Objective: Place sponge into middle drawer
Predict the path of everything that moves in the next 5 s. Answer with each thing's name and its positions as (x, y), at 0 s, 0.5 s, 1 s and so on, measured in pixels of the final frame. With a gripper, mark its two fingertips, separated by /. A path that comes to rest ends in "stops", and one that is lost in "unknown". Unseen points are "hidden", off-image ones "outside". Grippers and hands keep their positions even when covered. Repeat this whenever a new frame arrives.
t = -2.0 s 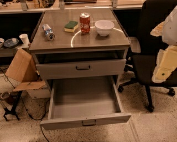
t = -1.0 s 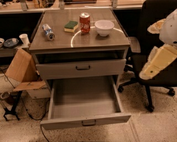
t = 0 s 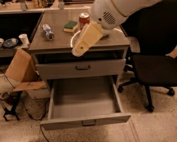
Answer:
robot gripper: (76, 54)/(89, 11) (75, 55)/(89, 13) (70, 50)/(83, 11) (62, 42)/(73, 8) (55, 34)/(62, 5) (54, 34)/(62, 5) (52, 34)/(59, 6) (55, 34)/(60, 7) (58, 34)/(60, 6) (59, 31)/(58, 4) (58, 30)/(55, 3)

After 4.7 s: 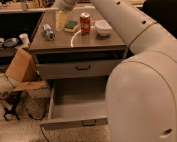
robot gripper: (58, 30)/(57, 3) (58, 29)/(55, 3) (58, 30)/(51, 3) (58, 30)/(49, 3) (61, 30)/(50, 3) (71, 30)/(58, 3) (77, 29)/(66, 3) (81, 29)/(71, 2) (81, 29)/(71, 2) (80, 30)/(69, 1) (78, 31)/(63, 2)

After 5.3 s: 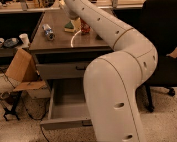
robot gripper: (78, 31)/(59, 2) (78, 31)/(55, 6) (79, 31)/(53, 11) (79, 31)/(53, 11) (79, 31)/(52, 11) (78, 30)/(52, 11) (77, 30)/(51, 11) (77, 30)/(50, 12) (77, 31)/(50, 15) (78, 31)/(51, 17) (78, 32)/(51, 18)

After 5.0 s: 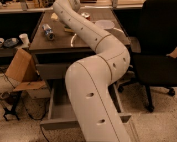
green and yellow sponge: (71, 27) (71, 27) (71, 27) (71, 27) (71, 27) (70, 27) (69, 27) hidden hidden (67, 17) (64, 16)
robot gripper: (78, 32)/(51, 18) (78, 31)/(51, 20) (78, 31)/(51, 21) (77, 31)/(51, 23) (77, 31)/(51, 24) (76, 30)/(56, 26) (74, 29)/(61, 28) (74, 28)/(62, 27) (74, 24)/(61, 23) (74, 21)/(61, 18) (71, 19)/(57, 15)

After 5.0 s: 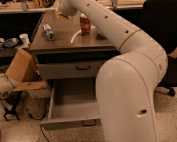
green and yellow sponge: (64, 16) (61, 17) (61, 18) (63, 24) (66, 33) (68, 46) (69, 60) (68, 75) (67, 87) (65, 96) (65, 97)
robot gripper: (71, 19)/(57, 15) (68, 20)/(53, 15) (69, 21)/(53, 17) (72, 27)/(56, 22) (75, 36)/(58, 31) (76, 49)/(59, 45) (77, 61)/(61, 59) (76, 77)/(61, 75) (73, 89)/(59, 88) (71, 97)/(59, 96) (71, 99)/(58, 98)

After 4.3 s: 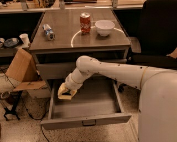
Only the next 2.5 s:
green and yellow sponge: (65, 95) (65, 97) (64, 98) (64, 99) (63, 98) (65, 100)
robot gripper: (72, 97)/(59, 96) (71, 98)/(58, 97) (70, 100)/(58, 98) (70, 101)/(58, 99) (69, 101)/(57, 98) (75, 101)/(52, 95)

